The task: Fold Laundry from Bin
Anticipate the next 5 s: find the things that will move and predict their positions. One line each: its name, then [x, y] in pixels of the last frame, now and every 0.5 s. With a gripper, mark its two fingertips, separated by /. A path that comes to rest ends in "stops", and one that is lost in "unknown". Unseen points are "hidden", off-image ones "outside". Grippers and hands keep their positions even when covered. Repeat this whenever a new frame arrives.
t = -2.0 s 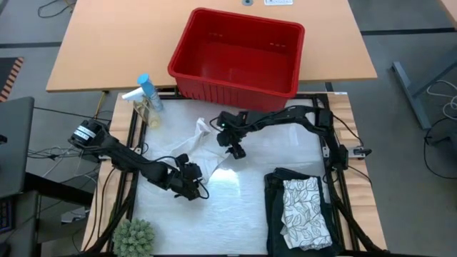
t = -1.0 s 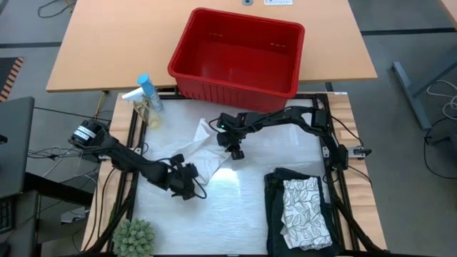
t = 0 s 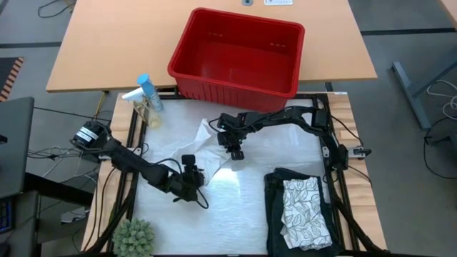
robot's left gripper: [205, 171]/[205, 177] [204, 171]/[203, 179] [203, 168]/[202, 174] [202, 172]/[202, 172] [196, 186]/[196, 186] [197, 186]/[197, 187] [189, 179]/[190, 185] [175, 154]/[180, 158] [173, 157]/[179, 162] [171, 156]/[178, 161] [173, 161]/[178, 165]

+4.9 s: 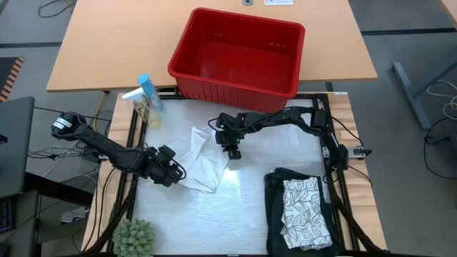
white cloth: [202, 161] [202, 161] [202, 161] [202, 161] [203, 160] [203, 160] [207, 154] [217, 147] [225, 143] stops
robot's left gripper: [172, 160]/[178, 165] [176, 164]/[176, 164] [176, 163]/[176, 163] [176, 163]/[176, 163] [176, 163]/[176, 163] [176, 162]/[176, 162] [184, 162]/[184, 162] [184, 156]/[184, 156] [194, 139]/[194, 139] [199, 129]/[204, 135] [203, 129]/[208, 135]
robot's right gripper: [223, 152]/[222, 147] [220, 148]/[219, 143] [209, 140]/[207, 132] [209, 142]/[206, 134] [206, 140]/[203, 133] [204, 135]/[204, 135] [212, 125]/[212, 125] [224, 116]/[224, 116] [231, 115]/[231, 115] stops

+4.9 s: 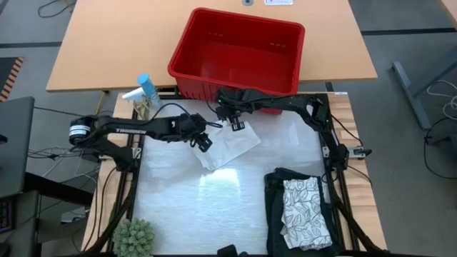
white cloth: [226, 143] [226, 143] [225, 143] [223, 142] [220, 140] [221, 142] [223, 144] [225, 149] [226, 153] [227, 156] [228, 159]
robot's left gripper: [202, 128]/[208, 134] [202, 131]/[206, 135] [202, 131]/[202, 131] [193, 126]/[193, 126] [196, 119]/[196, 119] [195, 122]/[195, 122] [200, 130]/[200, 130] [203, 142]/[203, 142] [209, 152]/[209, 152] [212, 170]/[212, 170] [212, 173]/[212, 173]
robot's right gripper: [228, 113]/[228, 113] [228, 112]/[228, 112] [229, 113]/[229, 113] [228, 113]/[228, 112] [233, 115]/[232, 115] [234, 112]/[234, 112] [238, 121]/[238, 121] [246, 131]/[246, 131] [250, 140]/[250, 140] [250, 149]/[250, 149] [256, 158]/[256, 158]

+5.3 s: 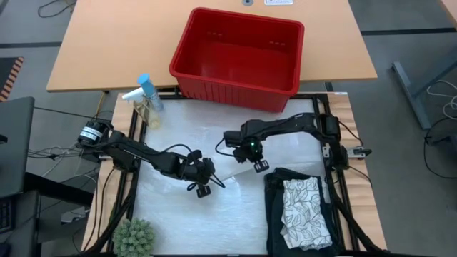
white cloth: [228, 161] [230, 163] [230, 164] [229, 164] [227, 163] [224, 162] [217, 159] [213, 158] stops
robot's left gripper: [212, 175]/[212, 175] [210, 178]/[211, 181] [210, 170]/[214, 176] [201, 154]/[207, 157] [202, 159]/[207, 161] [193, 161]/[196, 162] [183, 151]/[186, 152] [180, 154]/[184, 156] [172, 165]/[183, 165] [177, 166]/[187, 162] [183, 168]/[192, 165]
robot's right gripper: [255, 161]/[255, 161] [256, 171]/[255, 169] [251, 173]/[249, 168] [246, 168]/[244, 163] [242, 166]/[240, 161] [240, 164]/[238, 159] [237, 162]/[236, 157] [233, 161]/[232, 156] stops

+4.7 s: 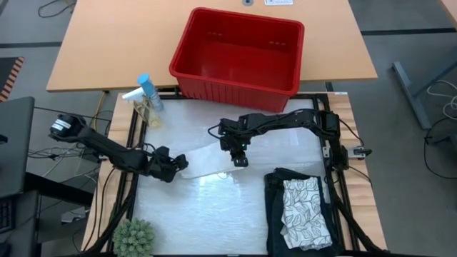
white cloth: [213, 158] [213, 158] [213, 159] [212, 159] [212, 160] [211, 161] [208, 163] [204, 166] [202, 165] [201, 161] [201, 157]
robot's left gripper: [178, 167]/[188, 163] [183, 167]/[191, 164] [187, 166]/[189, 165] [187, 165]/[187, 165] [188, 163]/[188, 163] [186, 161]/[186, 161] [186, 157]/[186, 157] [187, 159]/[187, 159] [187, 156]/[187, 156] [187, 152]/[187, 152] [183, 149]/[183, 149]
robot's right gripper: [231, 161]/[230, 155] [231, 161]/[230, 156] [228, 160]/[227, 156] [217, 156]/[217, 156] [211, 157]/[211, 157] [208, 160]/[208, 160] [200, 169]/[200, 169] [191, 167]/[191, 167] [190, 156]/[190, 156] [191, 149]/[191, 149] [198, 148]/[198, 148]

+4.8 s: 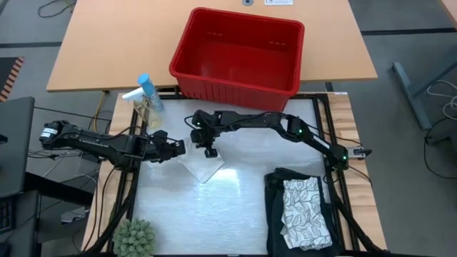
white cloth: [201, 159] [201, 155] [202, 151] [198, 150] [194, 148] [190, 144] [191, 145] [193, 147] [197, 148] [201, 150] [203, 151]
robot's left gripper: [182, 150]/[182, 150] [188, 148]/[188, 148] [186, 149]/[186, 149] [187, 145]/[187, 145] [171, 144]/[171, 144] [161, 142]/[161, 142] [164, 140]/[164, 140] [180, 141]/[180, 141] [188, 139]/[188, 139] [196, 139]/[196, 139] [199, 145]/[199, 145]
robot's right gripper: [196, 148]/[196, 148] [196, 143]/[196, 142] [194, 136]/[194, 136] [214, 134]/[214, 134] [208, 146]/[208, 146] [205, 145]/[205, 145] [203, 142]/[203, 142] [201, 145]/[201, 145] [207, 138]/[207, 138] [203, 143]/[203, 143] [203, 142]/[203, 142]

